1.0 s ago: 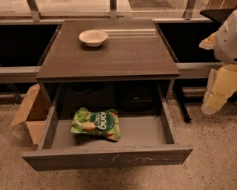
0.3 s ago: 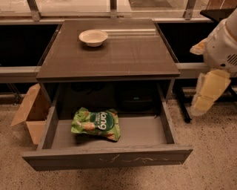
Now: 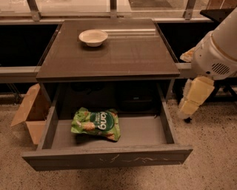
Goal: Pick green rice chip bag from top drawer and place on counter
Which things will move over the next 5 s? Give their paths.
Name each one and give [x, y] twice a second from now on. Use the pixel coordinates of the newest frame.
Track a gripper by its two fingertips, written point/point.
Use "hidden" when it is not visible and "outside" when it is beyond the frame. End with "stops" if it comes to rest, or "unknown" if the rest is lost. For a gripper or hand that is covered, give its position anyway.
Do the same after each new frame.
green rice chip bag: [96, 124] [96, 124] [96, 124] [96, 124] [96, 124] [96, 124] [96, 125] [96, 126] [95, 127] [95, 118] [103, 102]
robot gripper with yellow fingers: [182, 117]/[181, 58] [169, 117]/[170, 61] [143, 127]/[141, 77] [123, 135]/[121, 87] [104, 140]/[105, 96] [96, 141]/[99, 99] [93, 139]/[96, 103] [91, 136]/[93, 109] [90, 132]/[91, 115] [92, 122]/[94, 108] [104, 105]/[107, 91]

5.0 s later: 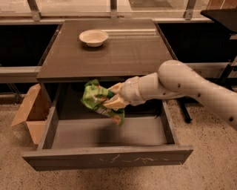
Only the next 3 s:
green rice chip bag: [103, 102] [113, 89] [118, 78] [123, 50] [128, 30] [128, 30] [129, 35]
robot gripper with yellow fingers: [104, 105]/[107, 91] [114, 92]/[118, 77] [118, 81]/[123, 65] [123, 54]/[128, 37] [128, 34]/[133, 15] [127, 33]/[133, 17] [127, 36]/[133, 22]

